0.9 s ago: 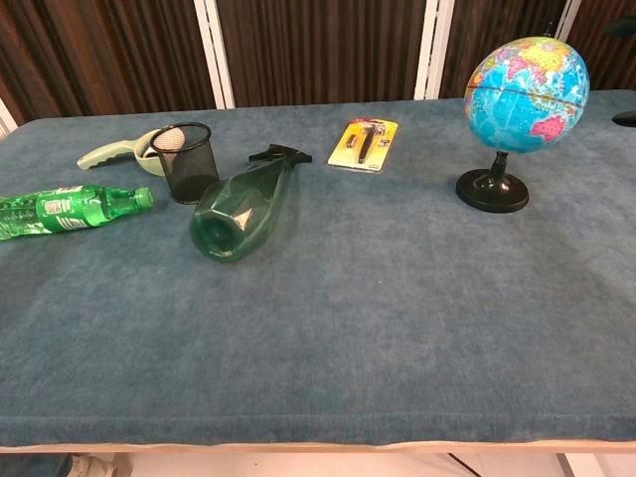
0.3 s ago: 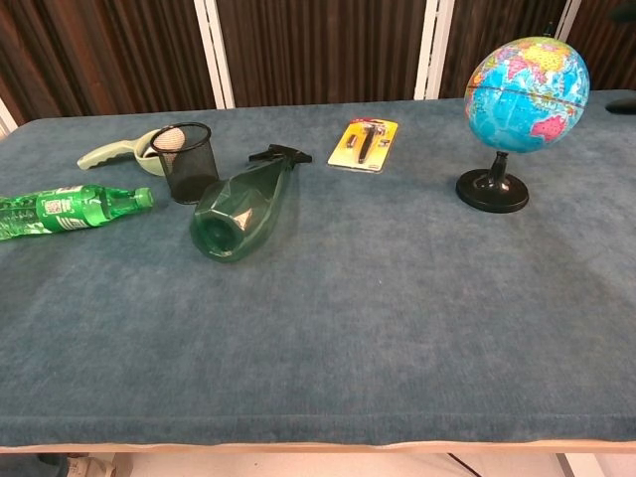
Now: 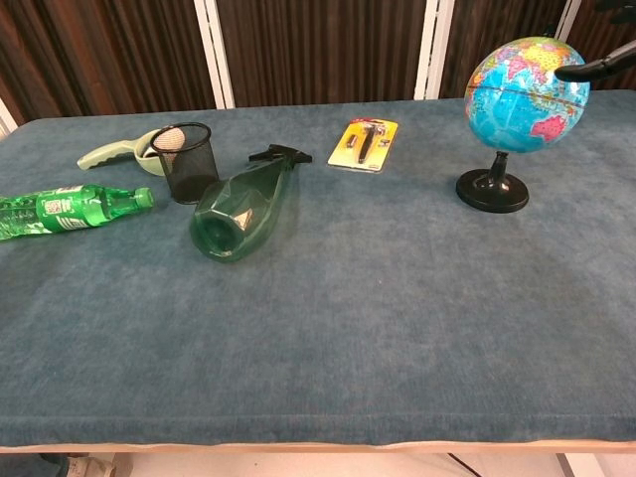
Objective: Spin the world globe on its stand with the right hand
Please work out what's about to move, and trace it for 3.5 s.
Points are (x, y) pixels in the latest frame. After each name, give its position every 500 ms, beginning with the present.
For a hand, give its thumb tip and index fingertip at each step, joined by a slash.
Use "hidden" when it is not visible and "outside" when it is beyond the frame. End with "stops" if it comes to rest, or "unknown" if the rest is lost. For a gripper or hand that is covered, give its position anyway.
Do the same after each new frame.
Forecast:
black robot hand: (558, 74)/(595, 7) (548, 89)/(561, 5) (581, 95)/(599, 14) (612, 98)/(630, 19) (583, 87)/(616, 10) (539, 88)/(566, 3) (556, 96)/(572, 8) (588, 102)/(606, 17)

